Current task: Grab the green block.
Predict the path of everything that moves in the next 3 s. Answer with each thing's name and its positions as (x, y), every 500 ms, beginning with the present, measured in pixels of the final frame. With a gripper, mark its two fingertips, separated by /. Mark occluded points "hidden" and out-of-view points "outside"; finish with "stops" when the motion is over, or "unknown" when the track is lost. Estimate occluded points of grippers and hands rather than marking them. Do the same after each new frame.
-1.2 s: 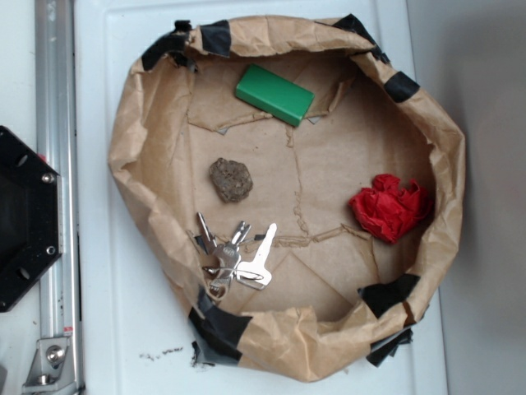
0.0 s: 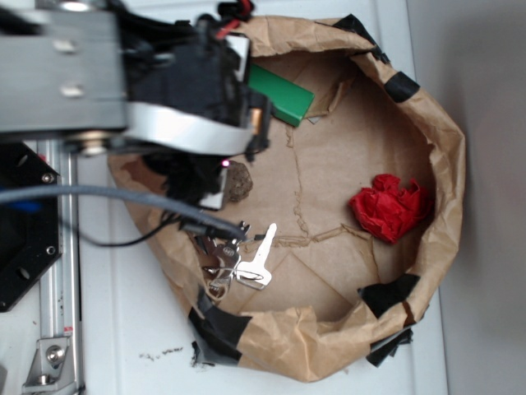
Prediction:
green block: (275, 95) (275, 95) (275, 95) (275, 95) (272, 97) (284, 108) hidden
robot gripper: (215, 197)/(240, 59) (227, 212)/(263, 88) (237, 197)/(278, 84) (246, 149)/(283, 42) (261, 151)/(296, 48) (278, 145)/(297, 78) (276, 142)/(293, 86)

